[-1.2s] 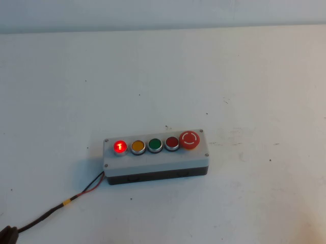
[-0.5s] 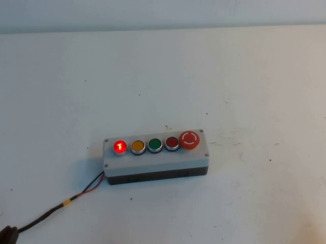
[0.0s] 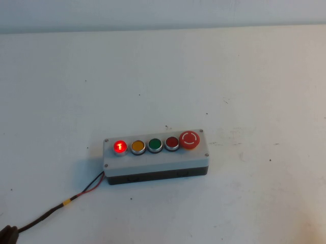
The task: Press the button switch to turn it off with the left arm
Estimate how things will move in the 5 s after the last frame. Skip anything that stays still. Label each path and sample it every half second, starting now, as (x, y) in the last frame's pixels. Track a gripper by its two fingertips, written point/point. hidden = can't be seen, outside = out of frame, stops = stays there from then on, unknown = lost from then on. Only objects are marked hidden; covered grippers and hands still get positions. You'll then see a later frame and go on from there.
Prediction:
robot's left gripper: (12, 236)/(12, 236) outside (14, 201)/(14, 201) (89, 142)/(89, 142) (123, 131)/(123, 131) (123, 135)/(123, 135) (121, 141)/(121, 141) (120, 136)/(120, 136) (121, 150)/(121, 150) (121, 152)/(121, 152) (108, 133)/(108, 133)

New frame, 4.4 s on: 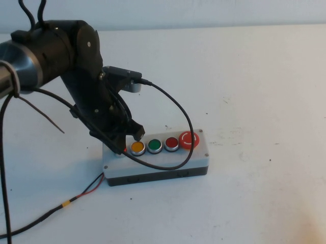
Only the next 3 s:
robot's left gripper: (120, 152)/(120, 152) (114, 144)/(114, 144) (75, 135)/(75, 135) (64, 162)/(64, 162) (13, 129)/(13, 129) outside (20, 230)/(20, 230)

